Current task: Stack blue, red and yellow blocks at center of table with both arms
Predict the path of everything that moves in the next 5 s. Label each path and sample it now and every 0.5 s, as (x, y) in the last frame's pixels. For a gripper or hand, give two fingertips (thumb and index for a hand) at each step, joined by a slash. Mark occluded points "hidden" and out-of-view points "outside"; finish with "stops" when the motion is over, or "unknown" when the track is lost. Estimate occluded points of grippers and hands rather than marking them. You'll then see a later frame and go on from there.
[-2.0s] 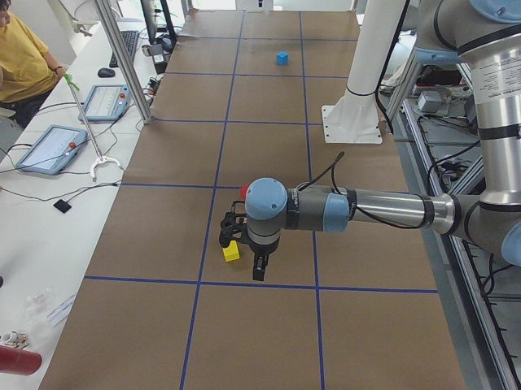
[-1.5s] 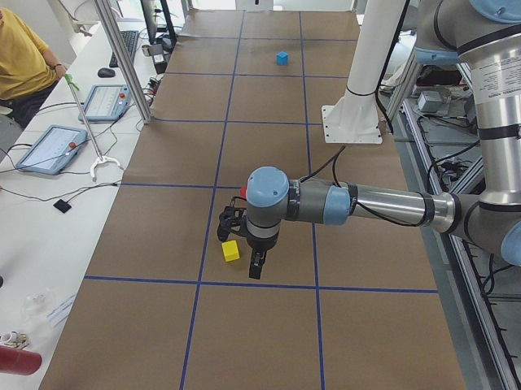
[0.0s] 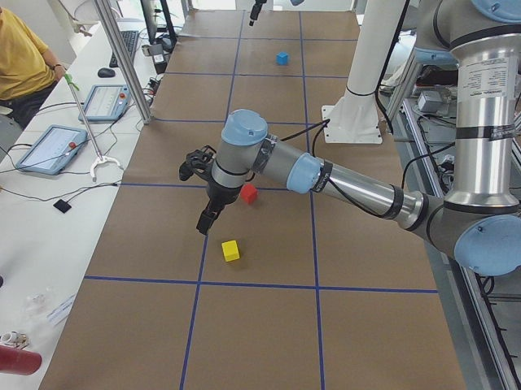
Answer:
blue block: (282, 58) (282, 58) (282, 58) (282, 58) (282, 58) (278, 64) (273, 72) (267, 80) hidden hidden hidden
robot's right gripper: (251, 27)/(255, 22) (265, 46)/(272, 39) (272, 55)/(280, 48) (274, 59)/(282, 52) (277, 61)/(285, 53) (276, 62)/(281, 58) (270, 71)/(272, 66) (264, 86)/(263, 80) (255, 105)/(255, 99) (244, 116)/(244, 109) (240, 117)/(241, 110)

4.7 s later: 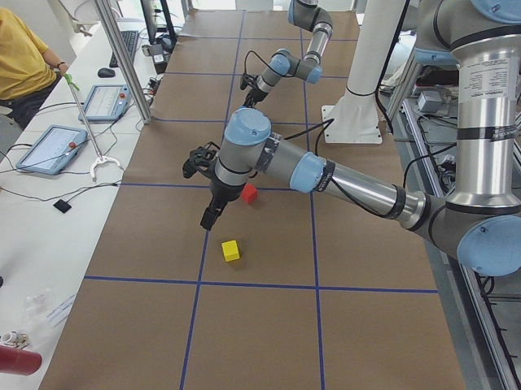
robot's left gripper: (207, 227)/(222, 205) (207, 228)/(222, 205) (207, 228)/(222, 205) (207, 227)/(222, 204) (205, 216)/(220, 193) (215, 192)/(231, 171) (231, 187)/(246, 170) (234, 195)/(250, 180) (240, 194)/(254, 180) (239, 196)/(253, 182) (241, 198)/(253, 186)
robot's right gripper: (241, 116)/(242, 109) (240, 117)/(241, 110) (241, 119)/(241, 112) (241, 120)/(242, 108) (224, 100)/(226, 90) (210, 50)/(211, 42) (220, 16)/(218, 9) (239, 2)/outside stops

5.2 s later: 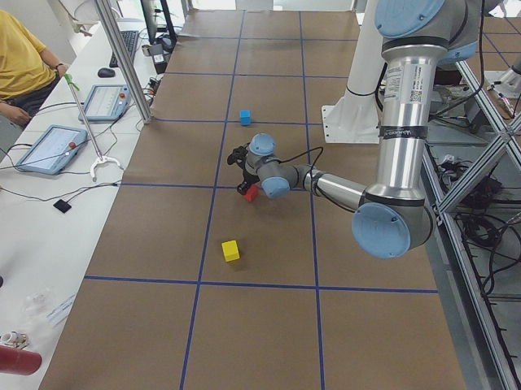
red block: (250, 193) (248, 167) (246, 116) (246, 109) (246, 109) (246, 109) (245, 109) (245, 109) (244, 110) hidden hidden
human hand on the right: (63, 74)/(68, 71) (63, 74)/(68, 71) (62, 75)/(67, 71) (47, 56)/(49, 51) (29, 34)/(29, 28) (12, 12)/(9, 5) (11, 11)/(7, 3) stops
robot's left gripper: (243, 195)/(251, 186) (242, 168)/(249, 160) (240, 119)/(243, 111) (243, 105)/(242, 97) (242, 108)/(241, 101) (243, 113)/(242, 106) (243, 113)/(243, 106) (243, 114)/(242, 107) (242, 115)/(241, 106) (242, 113)/(243, 101) (233, 142)/(242, 129)

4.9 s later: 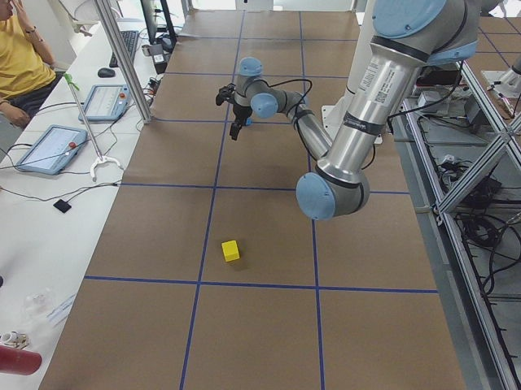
yellow block: (230, 250) (230, 250) (230, 250) (230, 250) (230, 250) (230, 249) (230, 248) (227, 238) (216, 209) (217, 177) (223, 145)
robot's left gripper: (235, 136)/(243, 123) (223, 193)/(240, 179) (225, 245)/(245, 231) (223, 252)/(245, 240) (217, 254)/(238, 241) (218, 257)/(239, 245) (222, 257)/(242, 245) (224, 244)/(236, 237) (216, 216)/(224, 205) (213, 179)/(217, 168) (229, 137)/(232, 128)

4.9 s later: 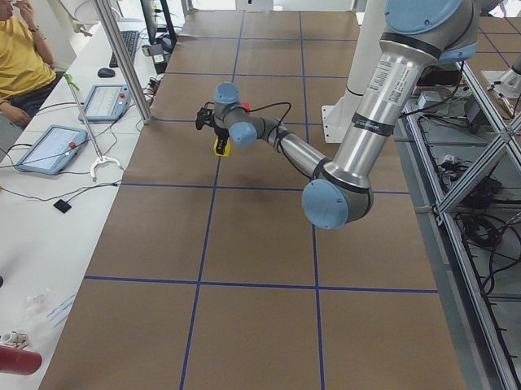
yellow block: (221, 148) (231, 127) (241, 107) (247, 94) (245, 97) stops
human hand on the right: (17, 8)/(13, 2) (39, 26)/(38, 23) (60, 45)/(62, 44) (75, 57)/(79, 58) stops
robot's left gripper: (227, 143)/(229, 134) (244, 110)/(245, 102) (249, 99)/(249, 92) (247, 101)/(247, 95) (246, 104)/(246, 97) (246, 105)/(245, 99) (245, 106)/(245, 98) (243, 104)/(243, 93) (232, 106)/(238, 94) (210, 156)/(226, 141) (218, 236)/(234, 213)

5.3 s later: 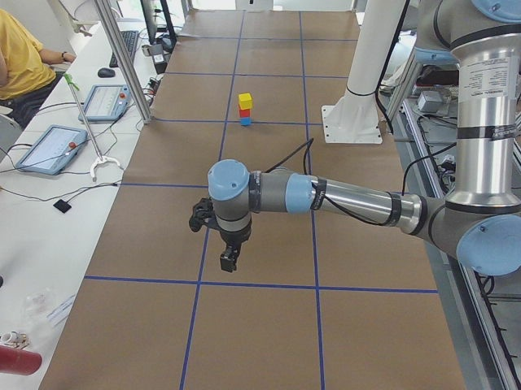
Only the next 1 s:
robot's left gripper: (235, 270)/(246, 242) (250, 281)/(255, 252) (243, 278)/(249, 249)

